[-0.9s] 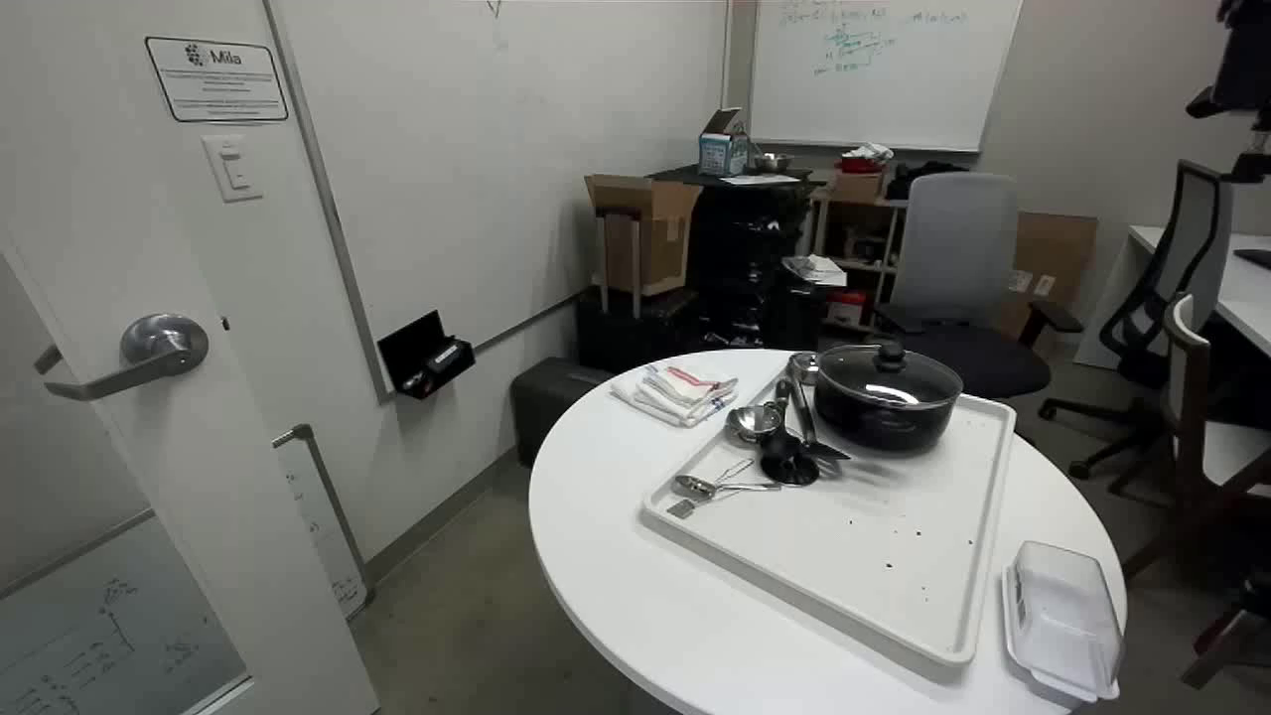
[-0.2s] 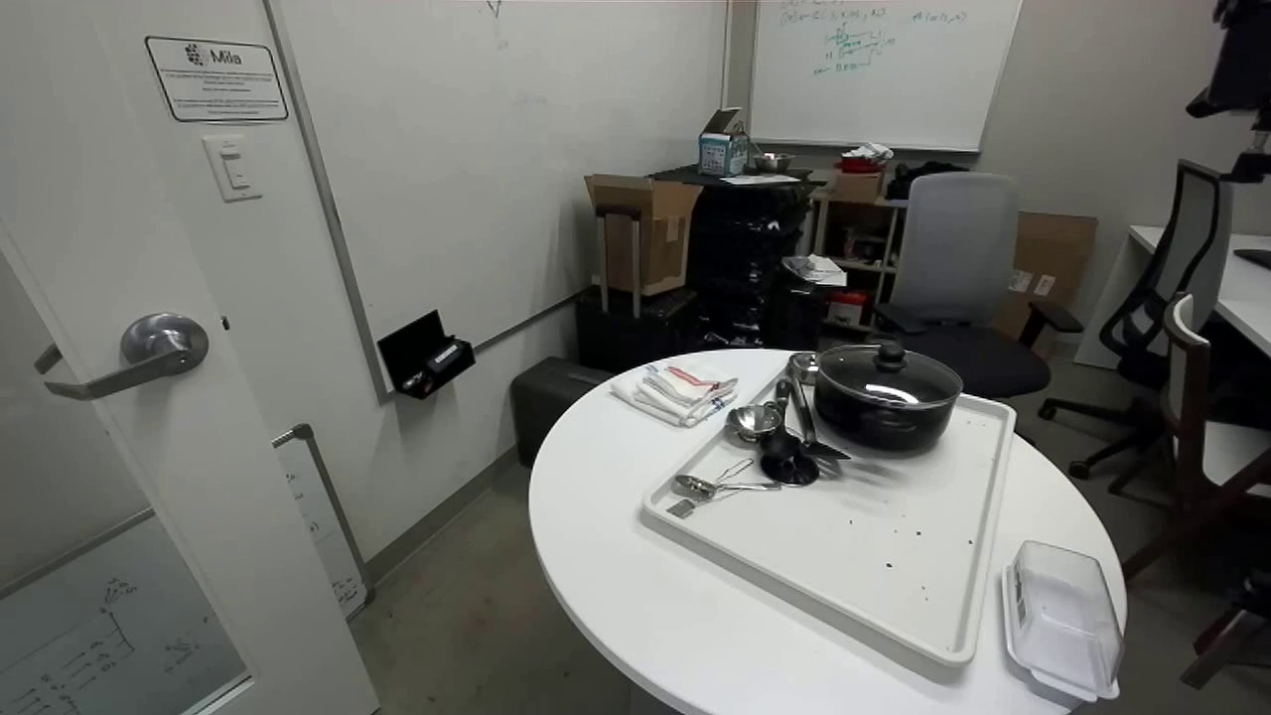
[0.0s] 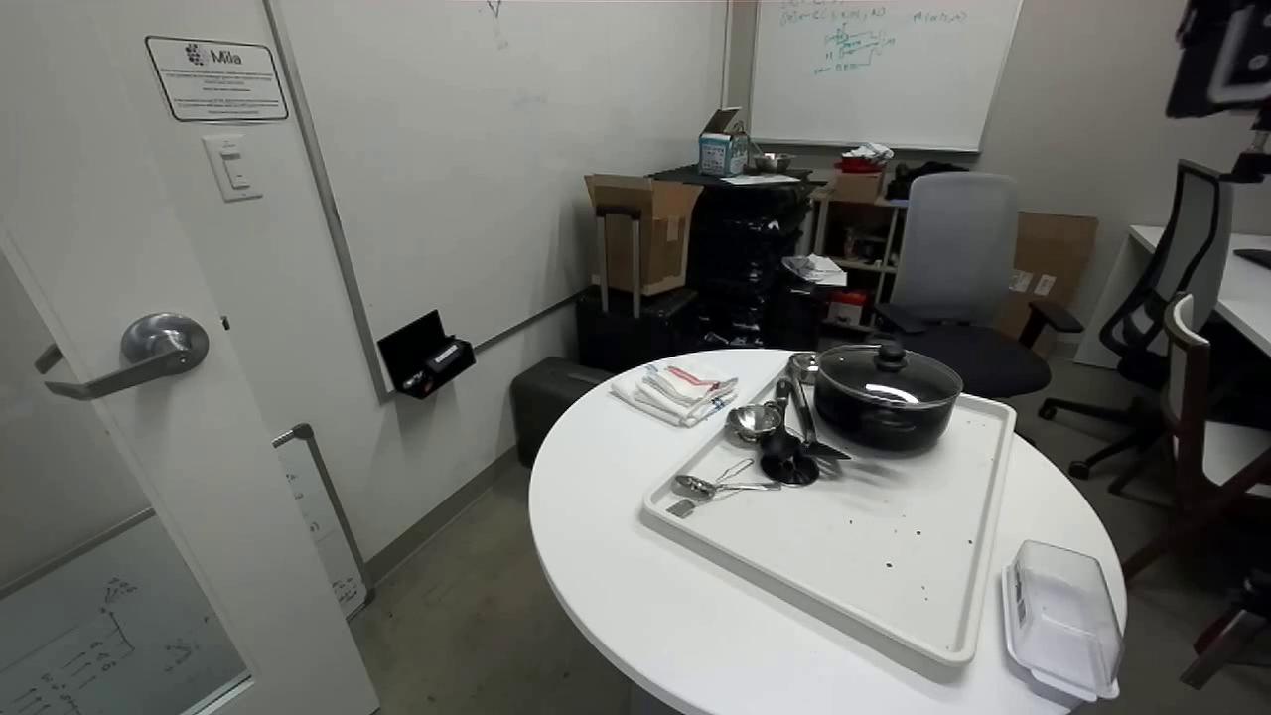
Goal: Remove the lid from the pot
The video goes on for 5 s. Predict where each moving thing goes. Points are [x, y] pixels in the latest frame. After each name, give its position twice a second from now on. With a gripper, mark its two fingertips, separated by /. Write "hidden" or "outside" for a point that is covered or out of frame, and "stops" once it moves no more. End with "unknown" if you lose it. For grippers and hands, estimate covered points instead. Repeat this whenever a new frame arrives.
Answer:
glass lid with black knob: [890, 375] [890, 375] [890, 375] [890, 375] [890, 375] [890, 375] [890, 375] [890, 375] [888, 375] [886, 373] [871, 352]
gripper: [1188, 111]/[1233, 97] [1049, 184]/[1015, 179] [1021, 243]/[962, 240] [1005, 269]/[940, 261] [982, 284]/[921, 273] [948, 312]/[893, 301] [928, 335]/[878, 323] [916, 353]/[867, 343] [906, 357]/[870, 350] [902, 357]/[876, 352] [886, 337]/[861, 331]

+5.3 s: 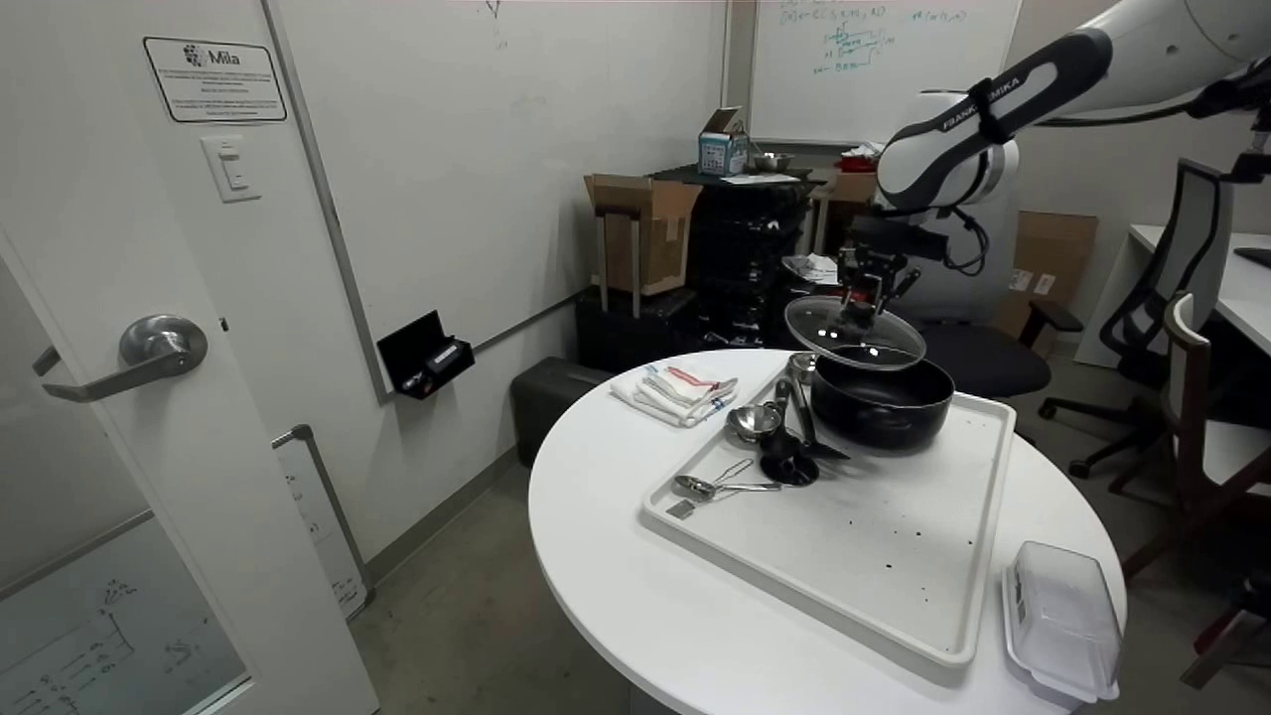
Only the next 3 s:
glass lid with black knob: [856, 332] [822, 343] [832, 390] [845, 440] [854, 485] [837, 501] [824, 512]
gripper: [872, 315]/[847, 308] [840, 318]/[811, 314] [813, 380]/[781, 383] [839, 441]/[810, 451] [857, 450]/[832, 461] [845, 467]/[822, 480] [818, 483]/[797, 499]

